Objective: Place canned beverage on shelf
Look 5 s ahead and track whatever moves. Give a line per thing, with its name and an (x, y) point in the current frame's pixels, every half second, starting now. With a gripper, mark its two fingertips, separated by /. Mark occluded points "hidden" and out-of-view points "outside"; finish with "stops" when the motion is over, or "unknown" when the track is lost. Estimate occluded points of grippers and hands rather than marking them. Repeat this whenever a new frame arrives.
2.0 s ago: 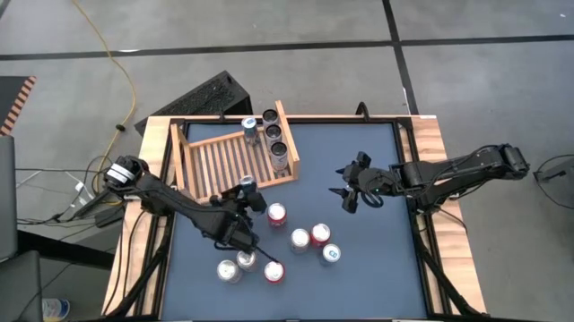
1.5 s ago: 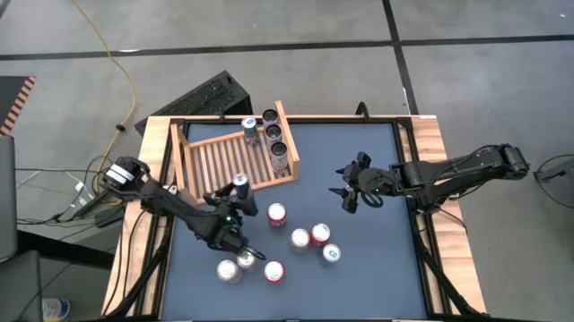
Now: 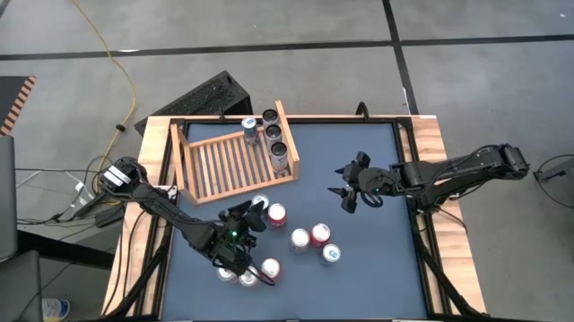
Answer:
slim blue can: (261, 207) hidden hidden hidden hidden (262, 212) (258, 210) (254, 204) (253, 196) (251, 201) (250, 207)
robot's left gripper: (266, 204)/(255, 201) (262, 201)/(255, 216) (267, 199)/(258, 216) (270, 202)/(259, 217) (271, 199)/(260, 213) (269, 198)/(258, 212) (264, 201)/(255, 211) (256, 200)/(245, 208) (261, 191)/(250, 201) (258, 199)/(247, 209) (255, 202)/(244, 211)
robot's right gripper: (329, 188)/(335, 172) (329, 188)/(335, 173) (329, 188)/(335, 173) (329, 189)/(334, 174) (329, 189)/(334, 174) (329, 189)/(334, 174) (329, 189)/(334, 174) (329, 189)/(334, 173) (328, 189)/(333, 173) (316, 188)/(320, 171) (305, 196)/(308, 180)

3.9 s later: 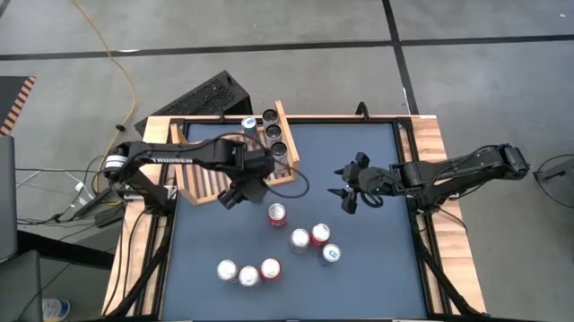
slim blue can: (253, 195) (252, 200) (251, 206) (249, 211) stops
robot's left gripper: (260, 189)/(250, 199) (259, 199)/(249, 209) (255, 202)/(244, 211) (257, 199)/(246, 210) (255, 198)/(244, 211) (253, 197)/(244, 213) (248, 182)/(250, 199) (248, 186)/(258, 199) (241, 189)/(253, 200) (245, 193)/(254, 206) (246, 186)/(254, 200)
robot's right gripper: (329, 189)/(334, 174) (319, 186)/(323, 170) (305, 196)/(309, 180) stops

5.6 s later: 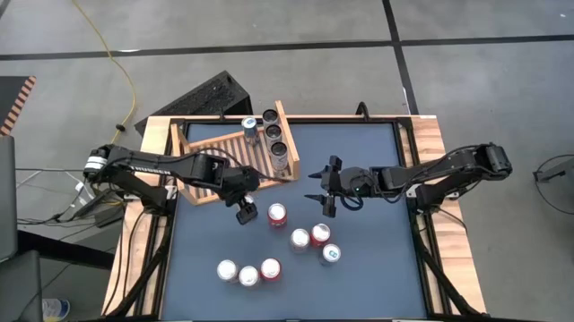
slim blue can: (248, 207) (248, 208) hidden hidden hidden hidden (251, 192) (252, 174) (253, 157) (254, 143) (255, 146)
robot's left gripper: (246, 196)/(255, 212) (239, 194)/(249, 211) (244, 195)/(253, 212) (244, 194)/(254, 210) (246, 196)/(252, 207) (246, 197)/(248, 209) (251, 172)/(251, 186) (250, 141)/(252, 154) (247, 133)/(250, 145) (250, 134)/(253, 145) (252, 133)/(255, 144)

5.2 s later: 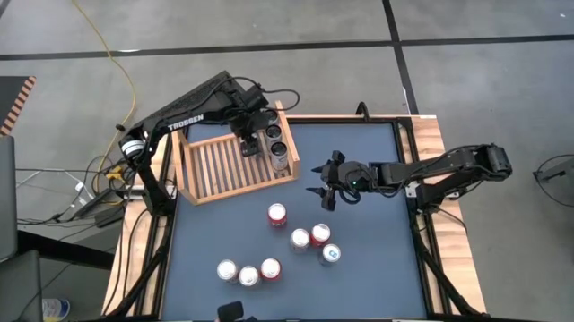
robot's left gripper: (252, 134)/(254, 145) (252, 133)/(255, 144) (251, 134)/(254, 146) (251, 131)/(255, 143) (250, 130)/(254, 144) (251, 125)/(256, 139) (251, 134)/(254, 148) (259, 154)/(259, 155) (257, 153)/(257, 153) (258, 150)/(258, 150) (258, 147)/(258, 147)

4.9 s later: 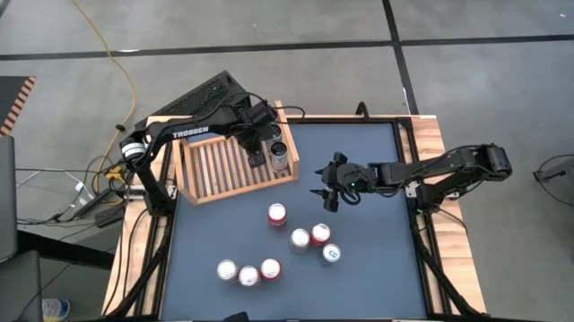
robot's left gripper: (258, 148)/(258, 148) (259, 153)/(259, 153) (259, 157)/(259, 157) (257, 162)/(257, 162) (256, 157)/(256, 157) (256, 153)/(256, 153) (257, 154)/(257, 154) (255, 158)/(255, 158) (251, 174)/(251, 174) (288, 216)/(287, 227) (309, 232)/(309, 243)
robot's right gripper: (311, 189)/(315, 174) (311, 189)/(315, 174) (312, 190)/(316, 174) (312, 190)/(316, 174) (312, 190)/(316, 174) (312, 190)/(316, 174) (312, 190)/(316, 175) (312, 190)/(316, 175) (311, 195)/(313, 178) (337, 213)/(337, 195) (357, 235)/(359, 215)

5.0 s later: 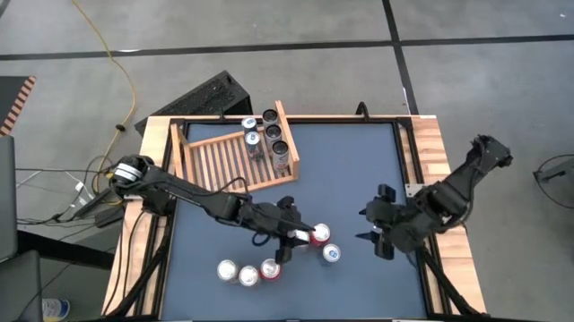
slim blue can: (330, 255) (330, 255) (330, 255) (330, 255) (330, 254) (329, 255) (328, 259) (328, 263) (327, 267) (325, 264) (322, 260)
robot's left gripper: (309, 232)/(309, 243) (311, 247)/(309, 259) (307, 253)/(305, 265) (305, 252)/(304, 264) (304, 251)/(303, 263) (304, 251)/(303, 263) (297, 259)/(293, 271) (300, 268)/(292, 282) (309, 262)/(301, 280) (316, 256)/(306, 277) (318, 247)/(310, 271)
robot's right gripper: (357, 235)/(359, 215) (344, 249)/(349, 230) (328, 259)/(335, 241) (325, 258)/(332, 241) (324, 259)/(332, 242) (325, 255)/(330, 245) (324, 264)/(327, 251) (322, 266)/(323, 252) (322, 270)/(323, 255) (322, 268)/(323, 254) (318, 263)/(320, 248)

